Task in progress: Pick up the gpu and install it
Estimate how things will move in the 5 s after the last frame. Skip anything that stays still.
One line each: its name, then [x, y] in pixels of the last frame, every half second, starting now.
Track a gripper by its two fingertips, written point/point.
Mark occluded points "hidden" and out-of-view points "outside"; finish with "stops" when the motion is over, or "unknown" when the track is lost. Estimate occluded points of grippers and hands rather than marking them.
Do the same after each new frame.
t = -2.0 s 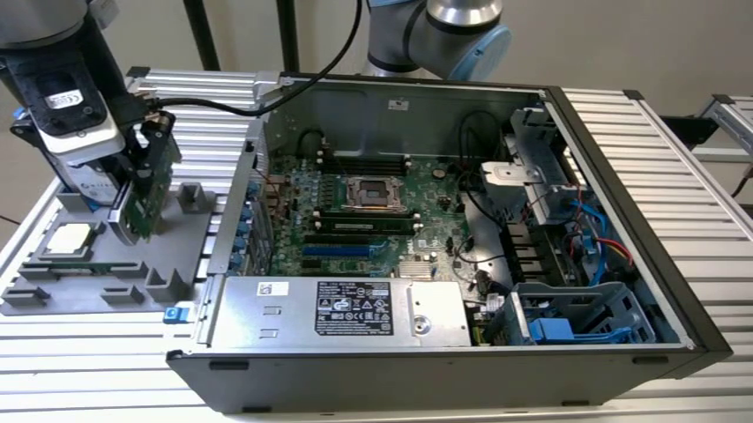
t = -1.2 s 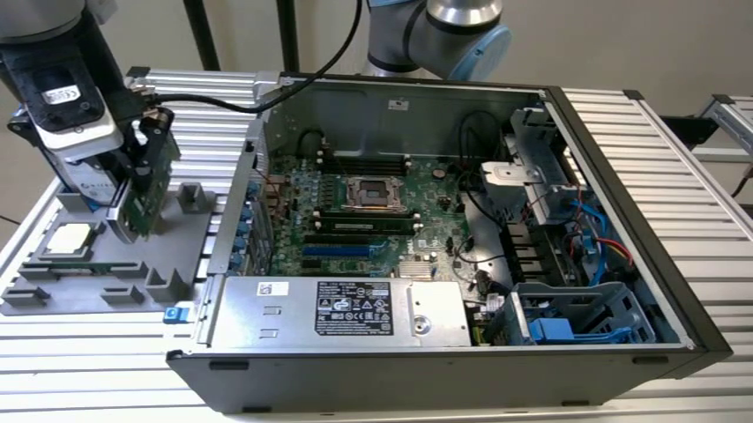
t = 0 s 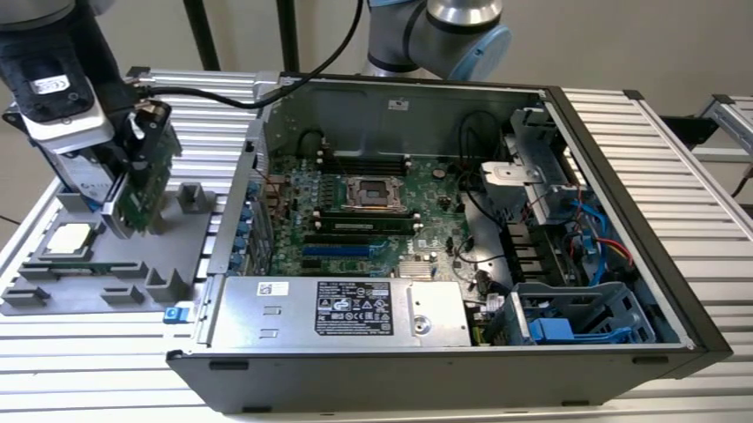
green graphics card: [140, 182] [139, 179] [137, 176] [136, 172] [135, 169] [133, 166] [132, 163] [130, 159] [128, 156] [126, 152] [124, 148]
gripper: [136, 182]/[136, 182] [134, 180]/[134, 180] [133, 176]/[133, 176] [131, 173]/[131, 173] [129, 169]/[129, 169] [127, 167]/[127, 167] [126, 164]/[126, 164] [125, 162]/[125, 162] [123, 159]/[123, 159] [121, 156]/[121, 156] [119, 151]/[119, 151]

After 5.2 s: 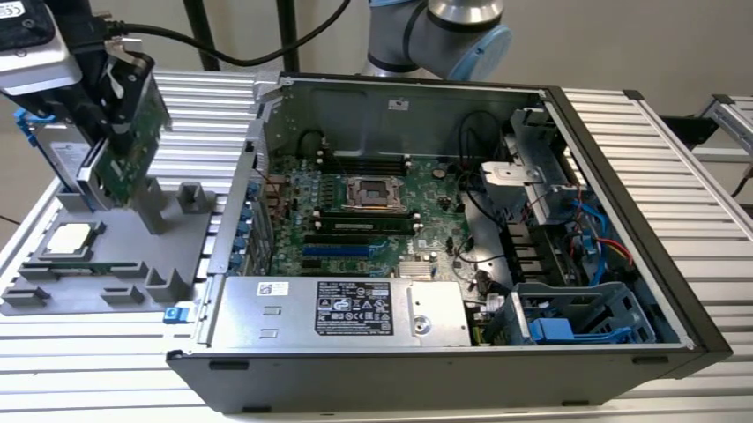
green graphics card: [124, 147] [121, 144] [119, 140] [116, 135] [115, 133] [114, 131] [113, 130] [115, 129] [119, 129] [124, 129] [129, 129]
gripper: [117, 149]/[117, 149] [115, 144]/[115, 144] [112, 140]/[112, 140] [110, 136]/[110, 136] [108, 133]/[108, 133] [107, 130]/[107, 130] [106, 128]/[106, 128] [108, 128]/[108, 128] [112, 129]/[112, 129] [118, 129]/[118, 129] [124, 129]/[124, 129]

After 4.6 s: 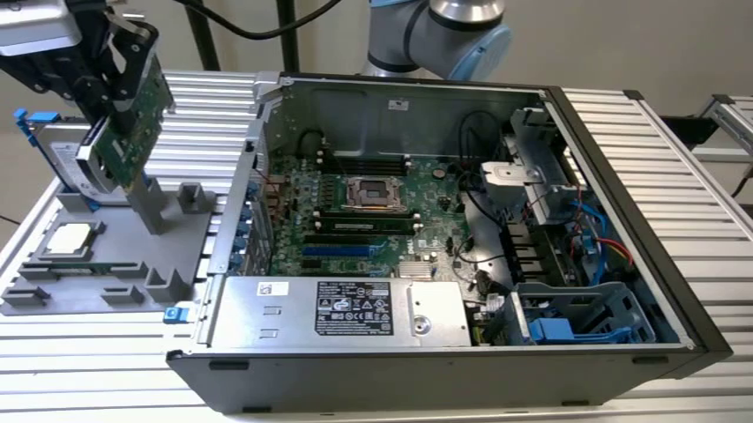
green graphics card: [125, 129] [131, 129] [136, 129] [142, 129] [148, 129] [154, 129] [159, 129] [165, 129] [171, 129] [177, 129] [179, 129]
gripper: [119, 129]/[119, 129] [125, 129]/[125, 129] [132, 129]/[132, 129] [138, 129]/[138, 129] [144, 129]/[144, 129] [150, 130]/[150, 130] [154, 130]/[154, 130] [160, 130]/[160, 130] [167, 130]/[167, 130] [174, 130]/[174, 130] [175, 130]/[175, 130]

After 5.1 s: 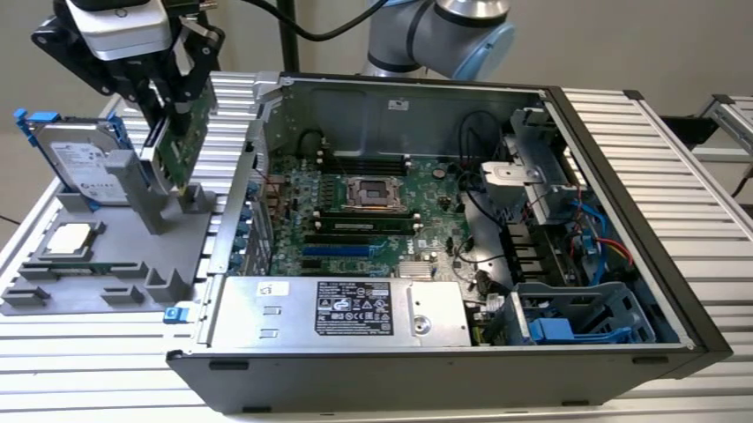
green graphics card: [179, 129] [179, 129] [180, 129] [184, 129] [189, 129] [198, 129] [208, 128] [217, 128] [227, 128] [237, 128] [247, 128]
gripper: [175, 130]/[175, 130] [175, 129]/[175, 129] [176, 129]/[176, 129] [181, 128]/[181, 128] [188, 128]/[188, 128] [197, 128]/[197, 128] [206, 128]/[206, 128] [217, 129]/[217, 129] [228, 129]/[228, 129] [239, 129]/[239, 129] [251, 129]/[251, 129]

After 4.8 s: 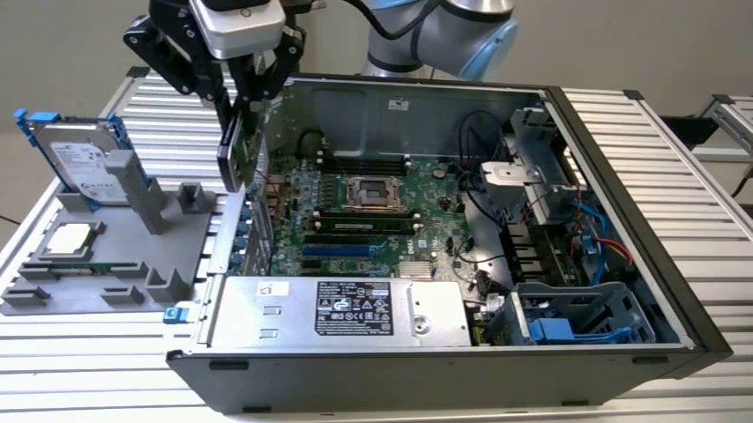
green graphics card: [242, 128] [254, 128] [265, 128] [276, 129] [286, 129] [298, 129] [309, 129] [320, 129] [331, 129] [341, 129] [350, 129]
gripper: [246, 129]/[246, 129] [258, 129]/[258, 129] [269, 130]/[269, 130] [281, 130]/[281, 130] [292, 130]/[292, 130] [304, 130]/[304, 130] [314, 131]/[314, 131] [325, 131]/[325, 131] [335, 131]/[335, 131] [343, 131]/[343, 131] [353, 132]/[353, 132]

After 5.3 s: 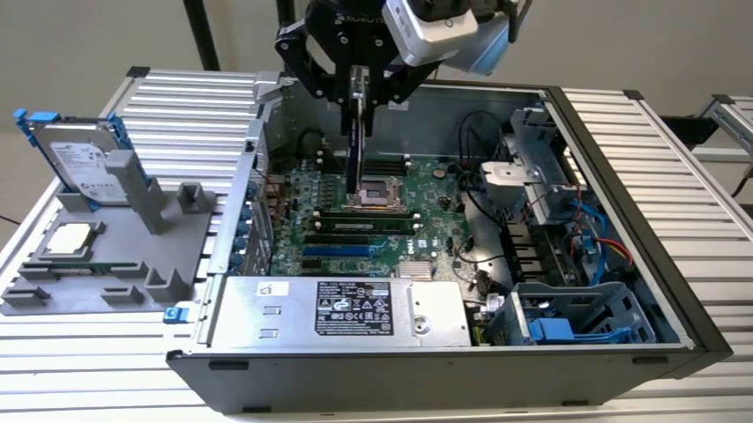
green graphics card: [356, 129] [362, 130] [365, 130] [365, 130] [365, 130] [368, 130] [375, 130] [382, 130] [388, 130] stops
gripper: [358, 132]/[358, 132] [366, 132]/[366, 132] [366, 132]/[366, 132] [366, 132]/[366, 132] [366, 132]/[366, 132] [368, 132]/[368, 132] [376, 132]/[376, 132] [383, 132]/[383, 132] stops

